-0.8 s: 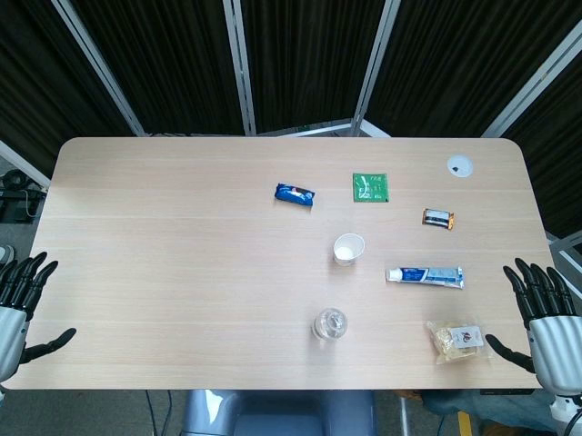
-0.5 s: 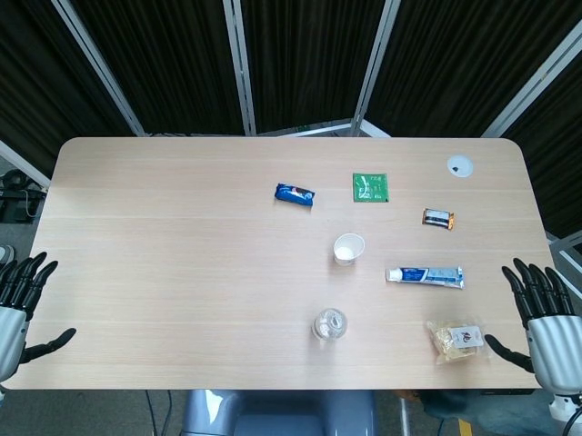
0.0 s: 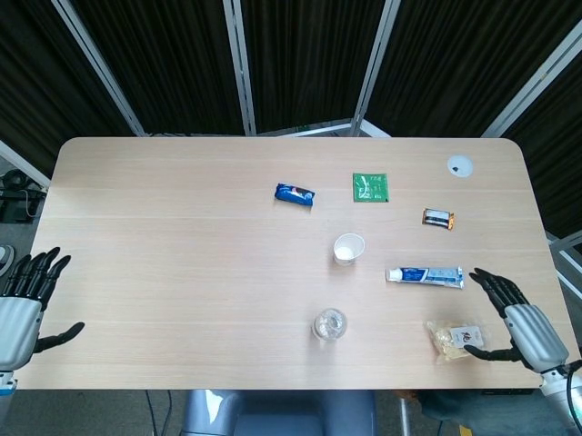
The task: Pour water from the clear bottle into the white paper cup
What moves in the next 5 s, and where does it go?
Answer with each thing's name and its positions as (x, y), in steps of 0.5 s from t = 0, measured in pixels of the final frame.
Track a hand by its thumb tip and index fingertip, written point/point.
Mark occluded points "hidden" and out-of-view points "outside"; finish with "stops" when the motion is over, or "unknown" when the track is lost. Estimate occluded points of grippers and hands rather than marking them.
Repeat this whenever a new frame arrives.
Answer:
clear plastic bottle: (329, 324) (329, 324) (329, 324) (329, 324) (329, 324) (326, 318) (352, 295) (406, 263) (426, 246) (424, 240) (424, 236)
left robot hand: (83, 324)/(69, 258) (90, 322)/(79, 256) (87, 318)/(76, 252) (88, 318)/(77, 251) (86, 316)/(74, 250) (85, 315)/(72, 248) (82, 316)/(68, 249) (83, 318)/(68, 249) (83, 316)/(68, 248) (81, 314)/(64, 245) (79, 313)/(61, 244)
right robot hand: (466, 347)/(470, 274) (414, 359)/(393, 295) (369, 352)/(346, 292) (338, 347)/(317, 287) (322, 346)/(306, 291) (316, 339)/(308, 306) (339, 313)/(337, 288) (401, 280)/(400, 256) (427, 263)/(426, 240) (424, 255)/(419, 232) (424, 251)/(417, 227)

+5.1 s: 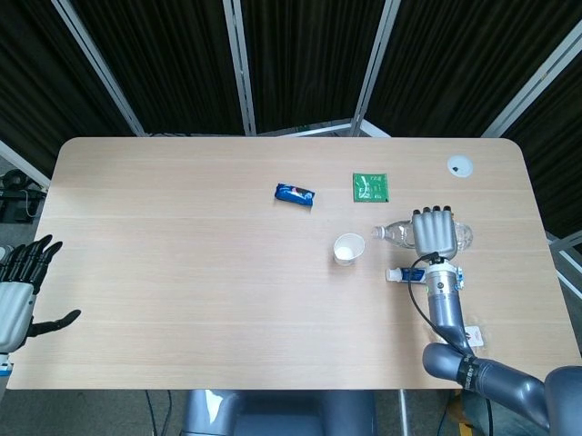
clear plastic bottle: (425, 235) (423, 234) (424, 234) (425, 234) (426, 235) (424, 235) (417, 239) (398, 257) (356, 296) (330, 302) (330, 303)
left robot hand: (79, 312)/(61, 243) (79, 312)/(61, 243) (78, 312)/(60, 243) (78, 312)/(60, 243) (78, 312)/(60, 243) (78, 312)/(60, 243) (79, 314)/(61, 244) (85, 320)/(69, 249) (87, 319)/(72, 249) stops
right robot hand: (424, 250)/(417, 226) (422, 250)/(415, 226) (422, 250)/(415, 226) (422, 250)/(415, 226) (423, 250)/(415, 226) (421, 251)/(414, 226) (411, 255)/(409, 227) (388, 274)/(390, 247) (342, 315)/(342, 283) (317, 320)/(314, 291) (316, 320)/(311, 292)

